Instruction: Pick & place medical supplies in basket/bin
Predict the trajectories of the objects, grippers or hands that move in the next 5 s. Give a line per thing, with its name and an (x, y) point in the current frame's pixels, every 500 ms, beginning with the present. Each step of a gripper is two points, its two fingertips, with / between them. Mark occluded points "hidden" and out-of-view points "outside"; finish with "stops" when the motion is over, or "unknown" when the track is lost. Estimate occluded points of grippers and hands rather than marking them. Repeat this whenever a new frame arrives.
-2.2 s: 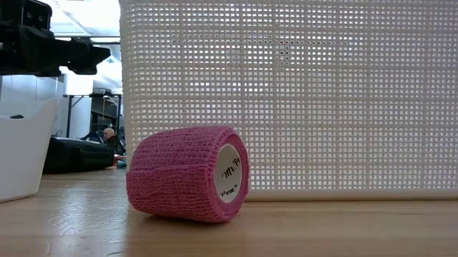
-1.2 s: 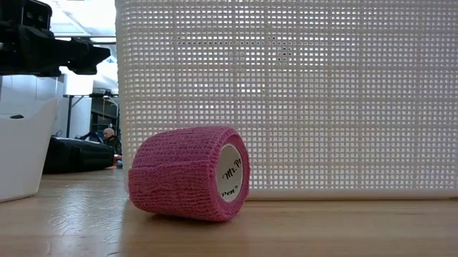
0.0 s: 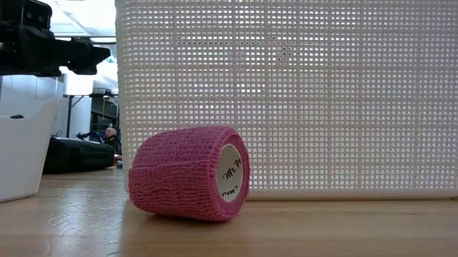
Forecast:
right gripper: outside outside outside outside outside outside outside outside (232, 15)/(259, 67) (190, 37)/(225, 86) (177, 55)/(212, 102)

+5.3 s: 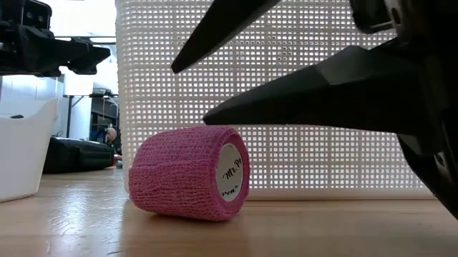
right gripper: (174, 69)/(205, 119) (174, 71)/(209, 124) (184, 81)/(225, 126) (178, 91)/(225, 138) (180, 128)/(229, 171) (169, 124)/(210, 163) (174, 135)/(200, 158) outside outside outside outside

